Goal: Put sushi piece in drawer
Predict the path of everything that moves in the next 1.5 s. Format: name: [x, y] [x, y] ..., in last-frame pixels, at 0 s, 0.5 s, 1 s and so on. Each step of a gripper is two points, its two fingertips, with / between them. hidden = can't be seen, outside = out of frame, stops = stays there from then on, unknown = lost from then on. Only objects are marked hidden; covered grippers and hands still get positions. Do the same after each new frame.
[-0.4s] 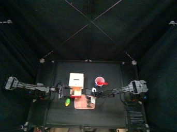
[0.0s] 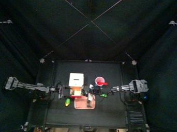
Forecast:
yellow sushi piece: [83, 95] [78, 94] stops
right gripper: [81, 95]/[82, 92] [76, 93]/[76, 91] stops

